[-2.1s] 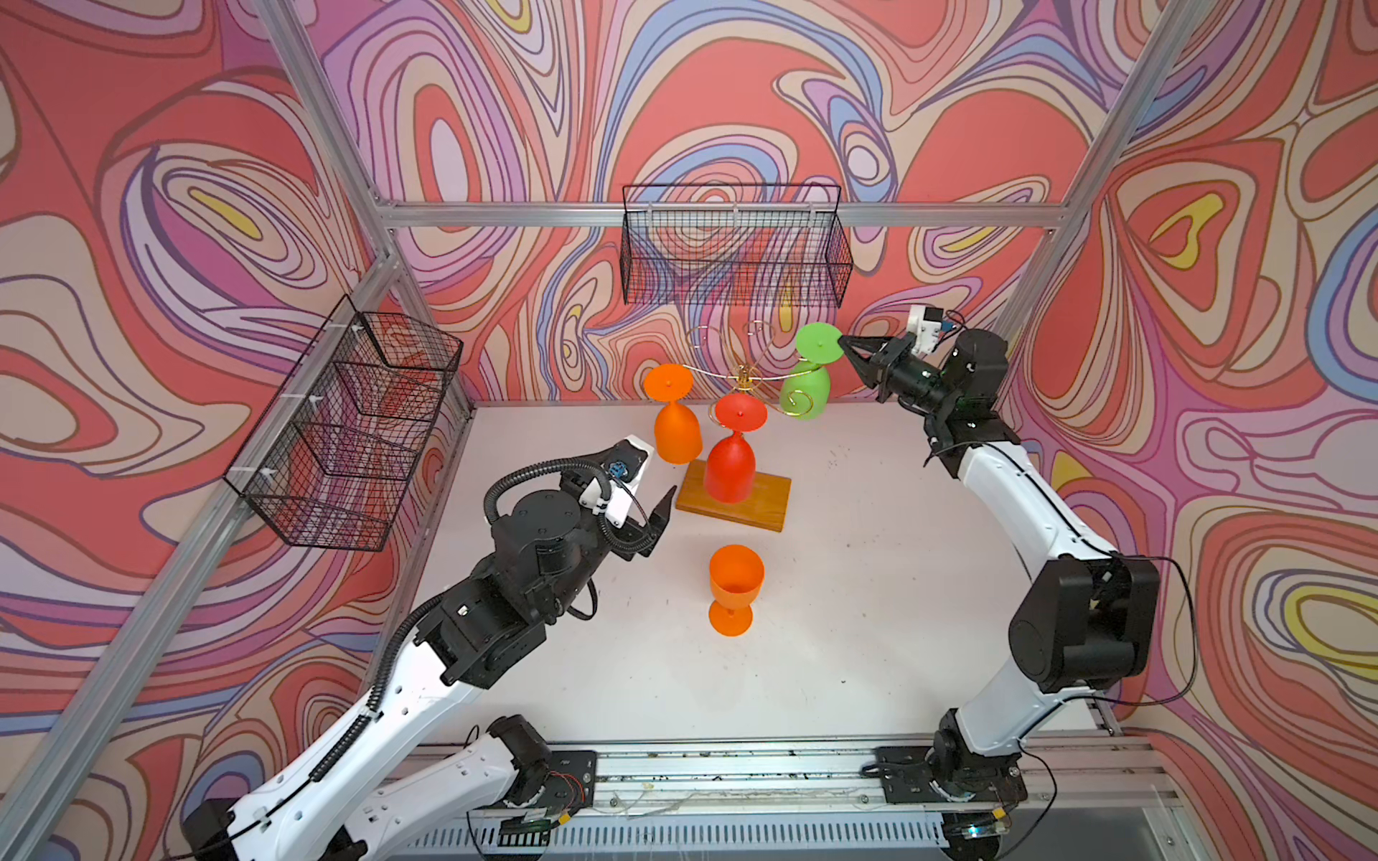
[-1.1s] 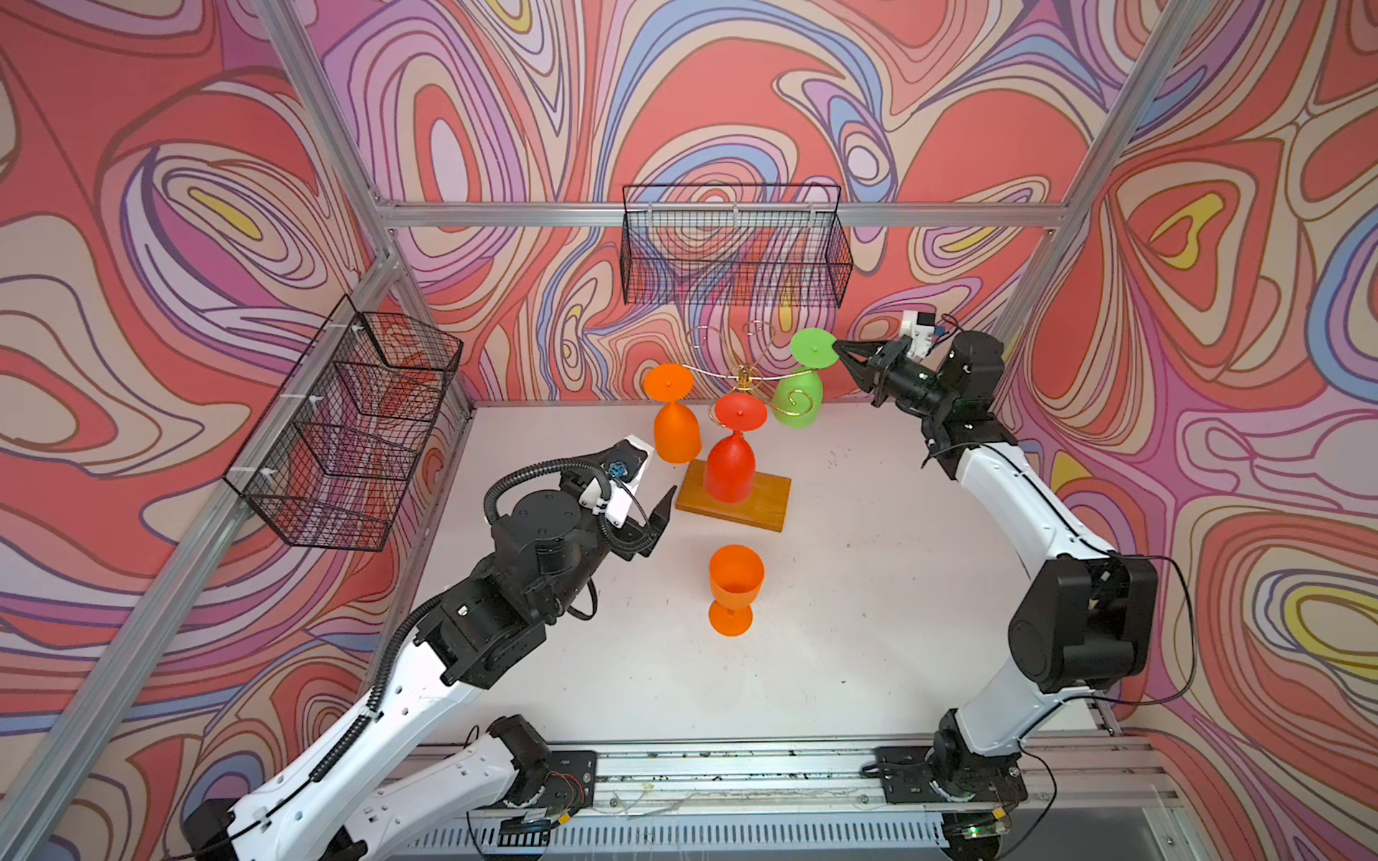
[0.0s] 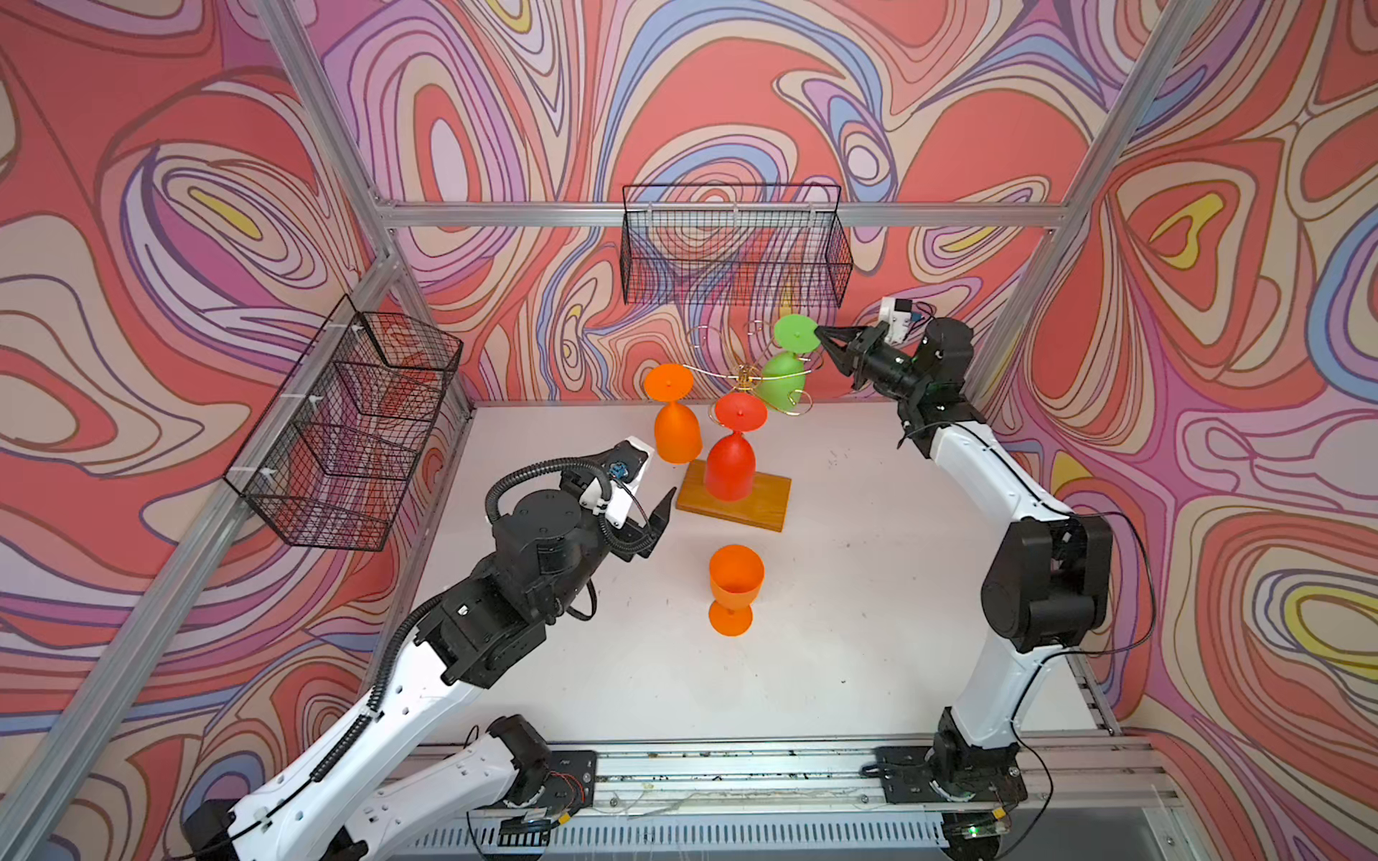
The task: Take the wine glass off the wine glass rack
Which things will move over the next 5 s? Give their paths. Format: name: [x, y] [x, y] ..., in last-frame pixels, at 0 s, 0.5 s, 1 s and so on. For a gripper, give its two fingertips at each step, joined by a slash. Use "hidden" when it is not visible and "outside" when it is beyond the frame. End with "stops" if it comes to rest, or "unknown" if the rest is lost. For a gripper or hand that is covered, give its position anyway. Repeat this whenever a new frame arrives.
green wine glass: [786, 366] [810, 358] [835, 336] [848, 308] [823, 297] [799, 286] [790, 288] [784, 291] [778, 293] stops
robot's left gripper: [613, 453]/[669, 488] [614, 454]/[670, 490] [615, 455]/[670, 491] [638, 453]/[691, 491] [683, 425]/[731, 467] [688, 360]/[724, 398] [698, 327]/[719, 360] [699, 295]/[704, 321] [711, 300]/[710, 327] [712, 307]/[712, 334] [715, 295]/[714, 321]
robot's right gripper: [817, 330]/[817, 330] [841, 324]/[841, 324] [872, 298]/[872, 298] [891, 281]/[891, 281] [897, 263]/[897, 263] [877, 263]/[877, 263] [877, 265]/[877, 265] [877, 267]/[877, 267] [862, 271]/[862, 271] stops

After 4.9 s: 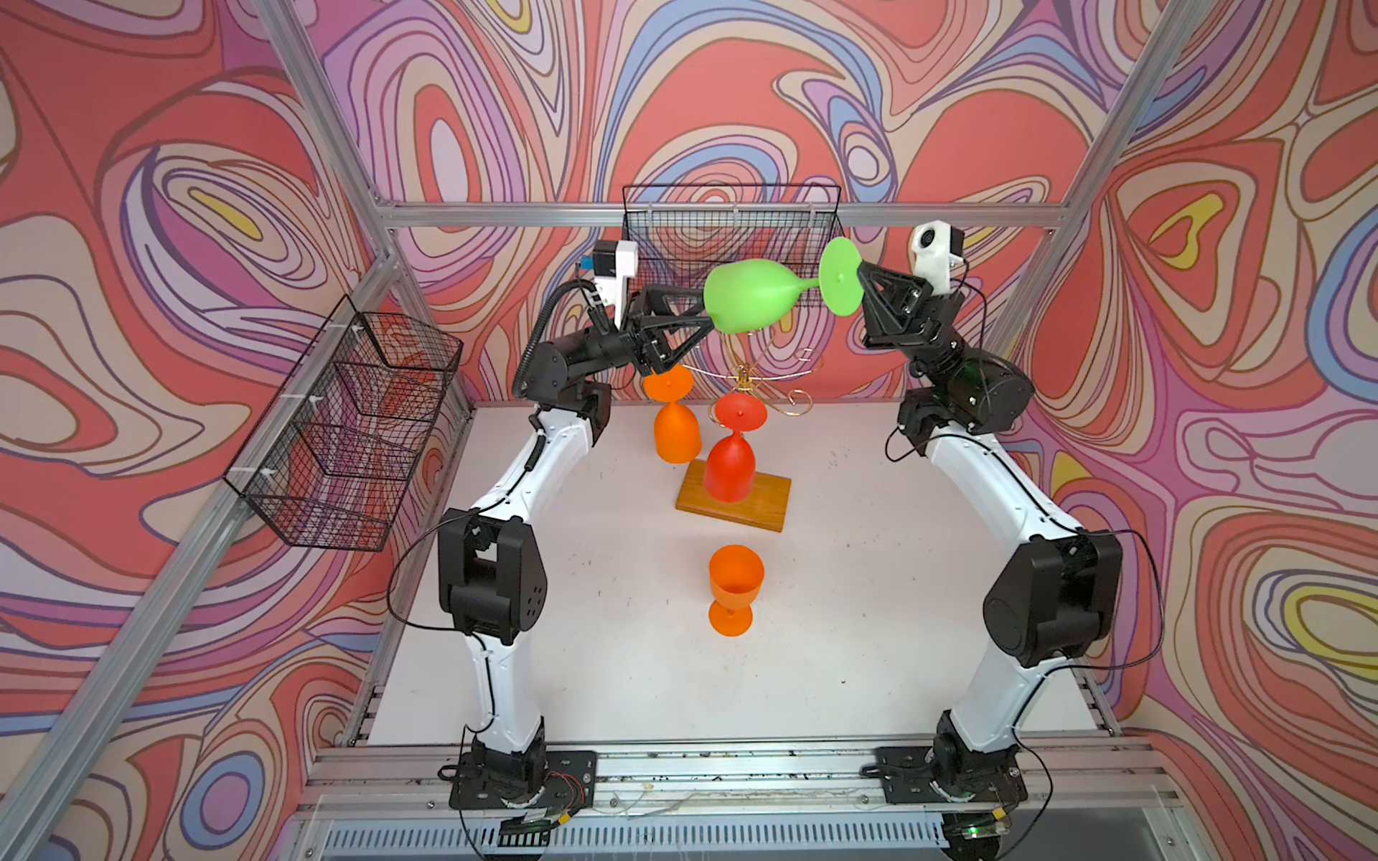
green wine glass: [773, 291] [767, 293] [760, 298] [754, 304] [737, 312] [713, 323] [686, 375] [656, 423] [643, 489] [642, 523] [652, 549]
robot's left gripper: [713, 297]/[712, 323] [721, 304]/[719, 319] [723, 323]/[723, 324] [720, 331]/[719, 332] [700, 335]/[700, 336] [680, 349]/[681, 351] [671, 421]/[672, 423] [620, 448]/[622, 449] [622, 513]/[623, 514] [632, 546]/[634, 547] [648, 565]/[649, 566]
robot's right gripper: [860, 267]/[860, 267] [854, 269]/[854, 269] [855, 265]/[855, 265] [863, 268]/[836, 278] [878, 269]/[865, 278] [865, 313]/[869, 323] [868, 356]/[881, 366] [864, 372]/[878, 383] [865, 379]/[880, 390] stops

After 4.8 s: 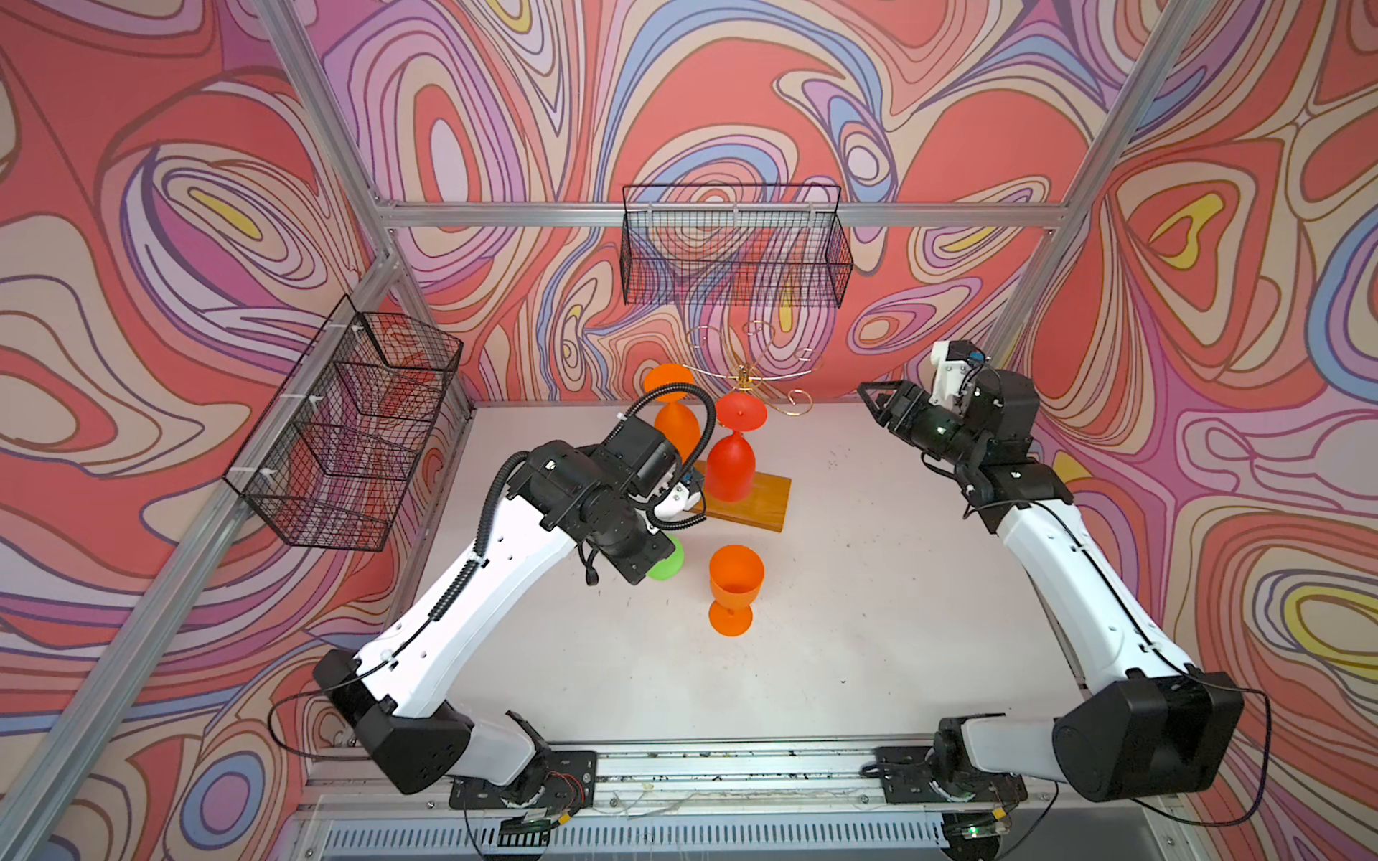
green wine glass: [652, 540] [652, 562] [659, 578] stops
robot's left gripper: [646, 556]/[647, 557] [652, 574]/[653, 575] [669, 589]/[670, 590] [661, 579]/[679, 601] [650, 544]/[682, 583] [604, 481]/[651, 519] [583, 447]/[640, 478] [581, 437]/[640, 469] stops
robot's right gripper: [860, 387]/[876, 398] [862, 390]/[879, 401] [861, 393]/[878, 405] [862, 394]/[879, 406] [862, 397]/[879, 409] [859, 404]/[875, 414] [846, 407]/[852, 419] [856, 395]/[858, 407] [820, 404]/[817, 417] [785, 415]/[783, 429] [773, 426]/[773, 438]

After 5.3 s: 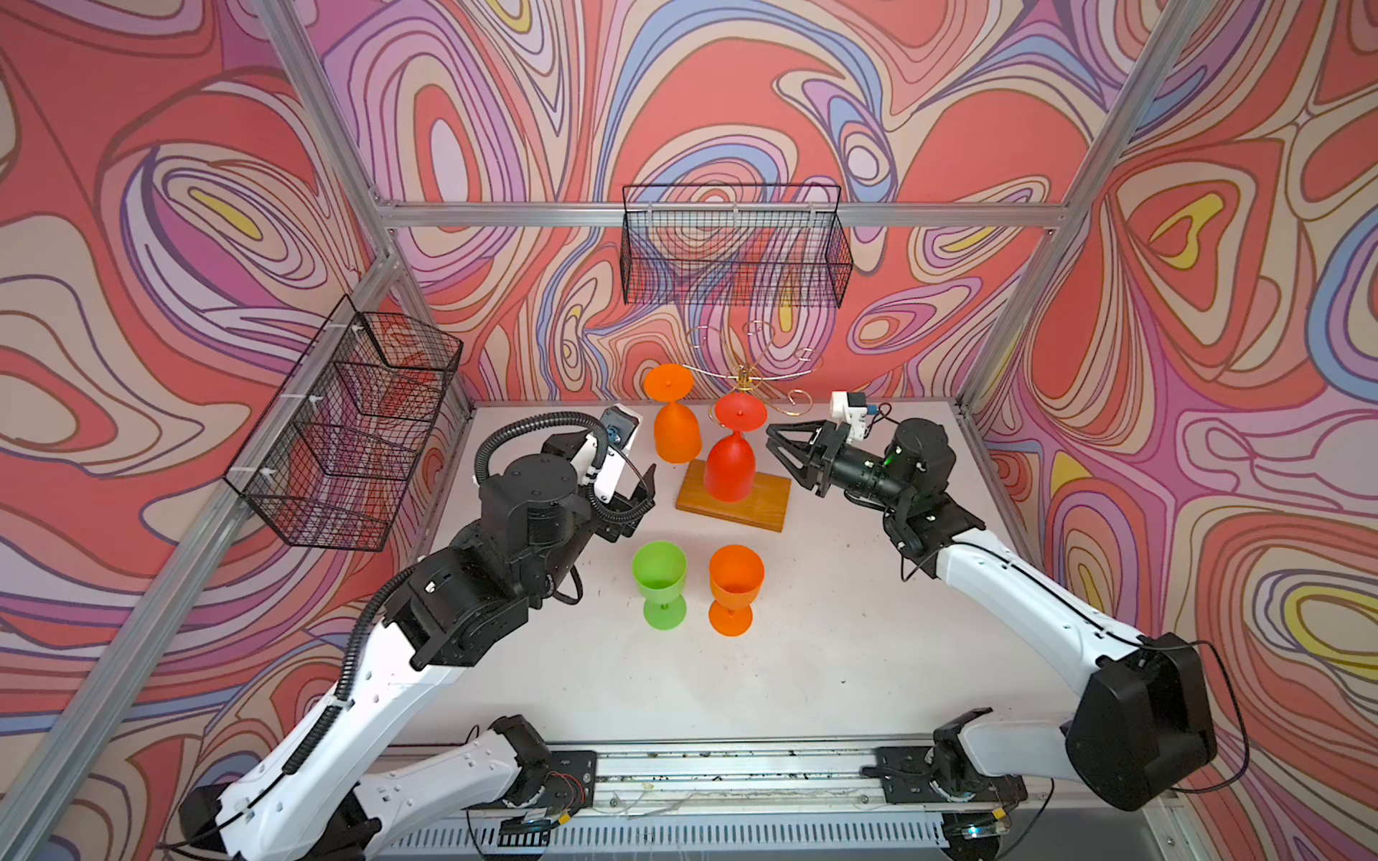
robot's right gripper: [768, 429]/[767, 441] [761, 418]/[761, 431] [756, 414]/[755, 424] [754, 416]/[754, 423] [754, 412]/[754, 417] [753, 416]/[753, 416] [752, 409]/[752, 409] [752, 408]/[752, 408] [748, 413]/[748, 413] [737, 416]/[737, 416] [733, 405]/[733, 405]

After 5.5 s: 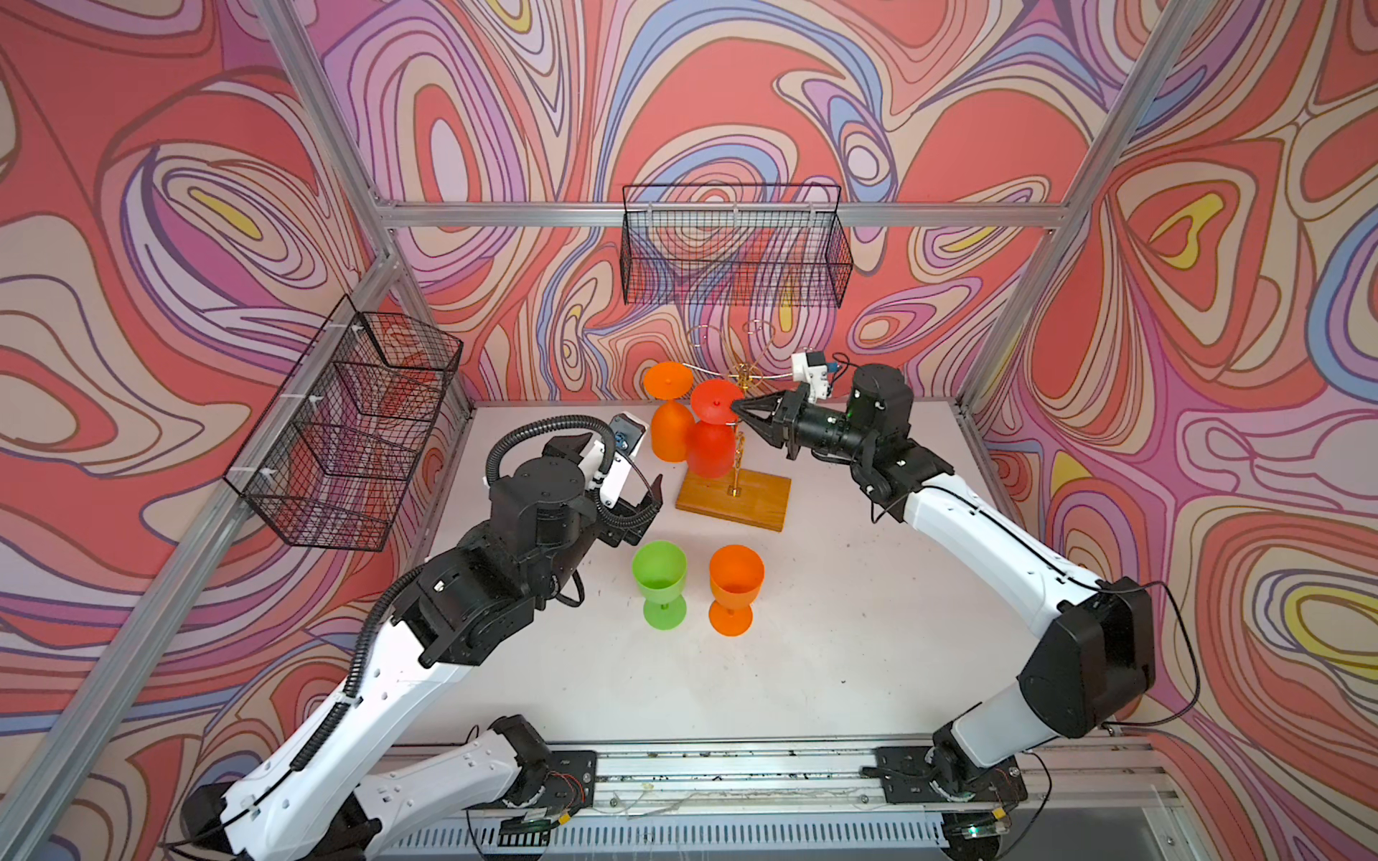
red wine glass: [713, 430] [720, 429] [727, 429] [736, 430] [745, 430] [758, 428] [769, 427] [788, 419] [801, 419] [810, 424] [810, 396]
orange wine glass: [672, 415] [673, 415] [675, 416] [680, 418] [685, 420] [695, 427] stops
robot's left gripper: [592, 437]/[655, 476] [595, 437]/[658, 477] [595, 438]/[658, 478] [597, 440]/[659, 480] [597, 440]/[660, 480] [599, 440]/[661, 480] [604, 443]/[665, 483] [605, 443]/[665, 484] [604, 443]/[665, 483] [608, 444]/[668, 485] [624, 444]/[681, 486]
robot's right gripper: [733, 405]/[733, 405] [744, 399]/[744, 399] [750, 399]/[750, 399] [757, 400]/[757, 400] [763, 400]/[763, 400] [776, 396]/[776, 396] [782, 399]/[782, 399] [796, 398]/[796, 398] [816, 398]/[816, 398] [827, 403]/[827, 403] [830, 372]/[830, 372]

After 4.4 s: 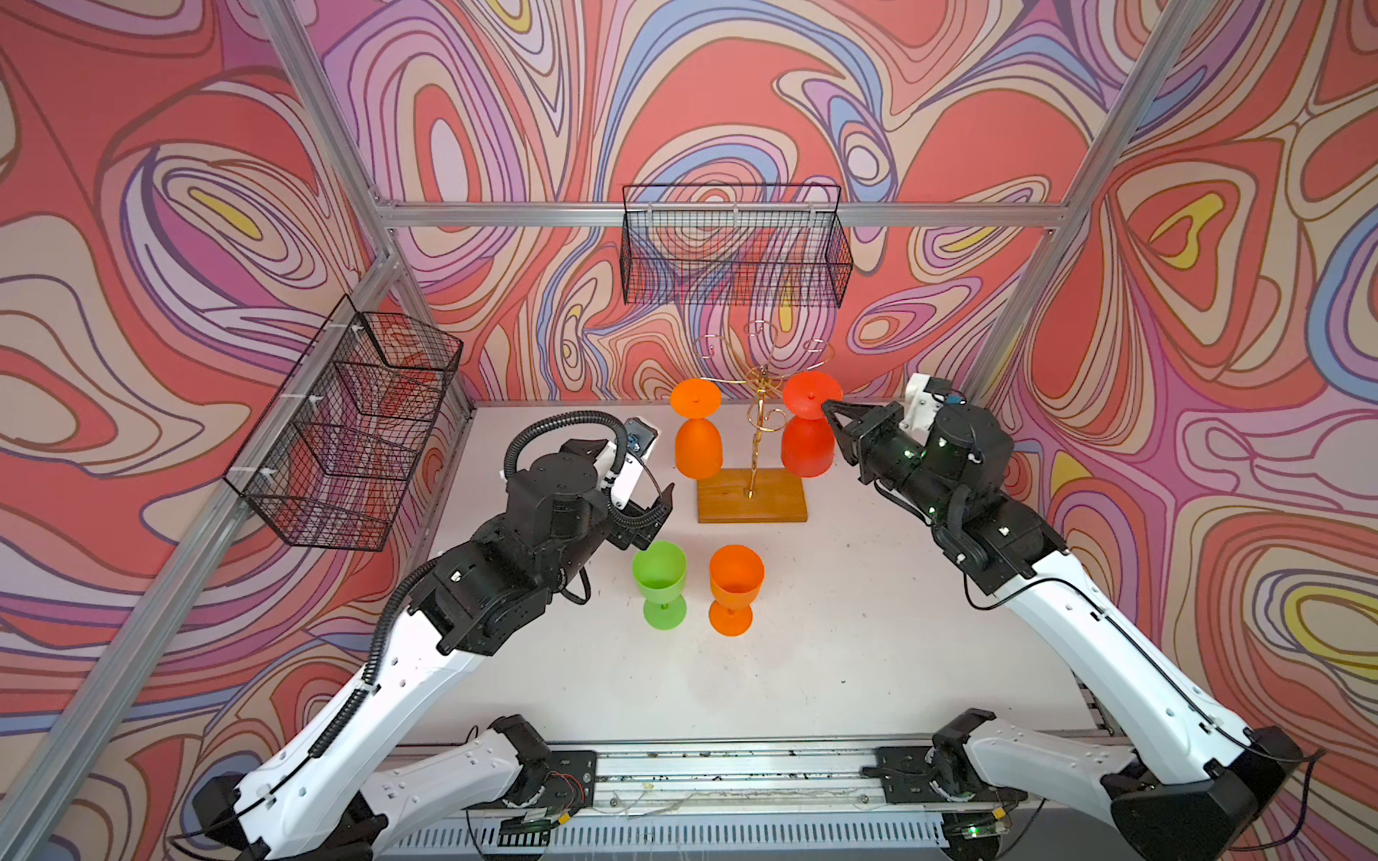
red wine glass: [810, 426] [810, 406] [810, 355] [805, 344] [794, 345] [787, 342] [755, 321] [715, 312] [704, 307] stops
robot's left gripper: [607, 444]/[667, 484] [619, 446]/[677, 488] [641, 441]/[697, 483] [651, 439]/[707, 481] [652, 438]/[708, 480] [652, 436]/[708, 478] [664, 419]/[718, 461] [635, 383]/[683, 421] [627, 344]/[650, 375] [637, 339]/[647, 372] [639, 335]/[647, 365]
robot's right gripper: [825, 404]/[825, 404] [827, 383]/[827, 383] [831, 339]/[831, 339] [826, 331]/[826, 331] [815, 333]/[815, 333] [814, 332]/[814, 332] [788, 316]/[788, 316] [773, 306]/[773, 306] stops

